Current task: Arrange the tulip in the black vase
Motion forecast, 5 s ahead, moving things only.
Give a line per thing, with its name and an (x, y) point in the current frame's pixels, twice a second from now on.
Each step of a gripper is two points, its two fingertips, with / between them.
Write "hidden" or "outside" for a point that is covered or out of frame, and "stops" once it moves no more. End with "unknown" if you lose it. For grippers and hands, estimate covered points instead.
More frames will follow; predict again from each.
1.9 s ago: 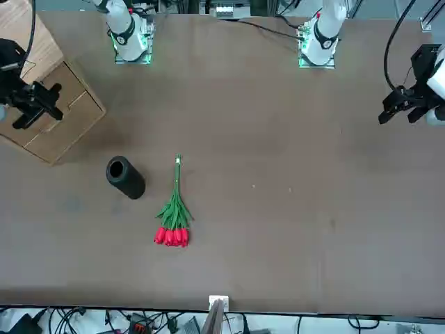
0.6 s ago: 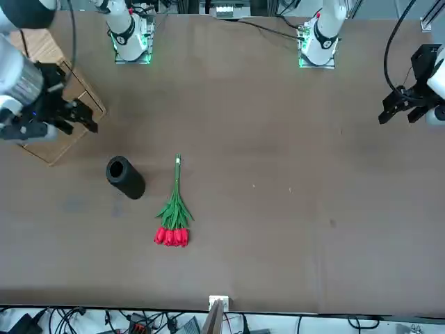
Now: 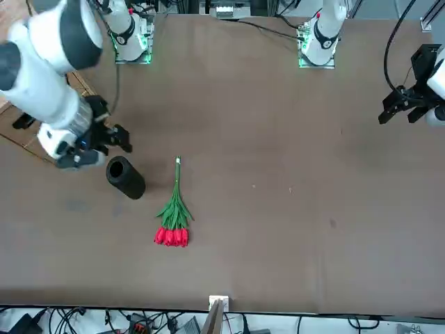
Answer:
left gripper: (130, 150)/(106, 153) (152, 160)/(129, 162) (167, 166)/(147, 168) (177, 169)/(158, 170) (181, 174)/(164, 175) (184, 177)/(168, 178) (187, 179)/(170, 179) (188, 184)/(170, 183) (187, 186)/(170, 184) stops

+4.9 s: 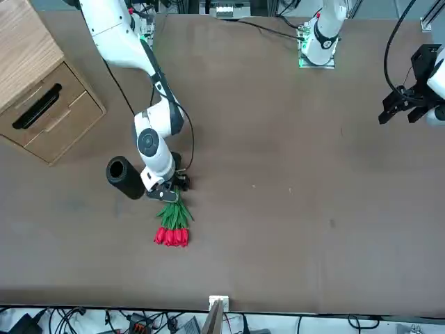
red tulip bouquet: (175, 211) (175, 211) (175, 211) (173, 212) (168, 214) (156, 220) (135, 222) (92, 214) (55, 188) (38, 166) (43, 153)
left gripper: (186, 189)/(170, 186) (185, 190)/(172, 188) (180, 190)/(175, 189) (179, 191)/(174, 189) (177, 193)/(172, 191) (169, 197)/(164, 195) (152, 197)/(146, 194) (115, 187)/(110, 184) (89, 177)/(87, 172) (75, 168)/(74, 161) (75, 161)/(75, 154)

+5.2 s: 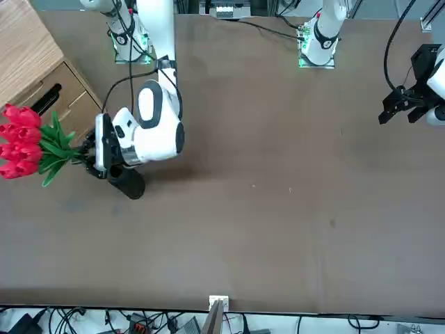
red tulip bouquet: (47, 148) (60, 149) (64, 151) (74, 157) (81, 159) (88, 161) (92, 164) (98, 165) (105, 164) stops
left gripper: (76, 159)/(77, 152) (86, 162)/(86, 155) (90, 164)/(90, 157) (98, 166)/(99, 160) (102, 168)/(103, 162) (108, 170)/(108, 164) (112, 177)/(110, 158) (120, 181)/(116, 154) (132, 182)/(126, 151) (153, 181)/(143, 152) (154, 176)/(134, 150)

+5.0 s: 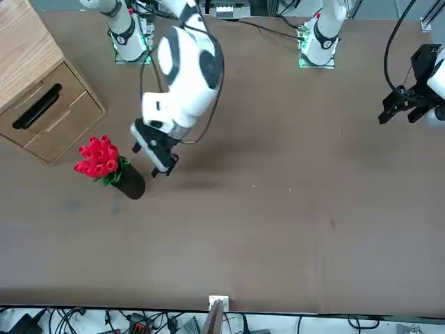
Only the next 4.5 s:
left gripper: (154, 176)/(134, 150) (120, 172)/(91, 154) (83, 166)/(50, 155) (61, 160)/(28, 153) (44, 155)/(13, 150) (42, 145)/(11, 143) (43, 135)/(14, 135) (45, 125)/(17, 126) (48, 118)/(19, 117) (49, 112)/(19, 113)

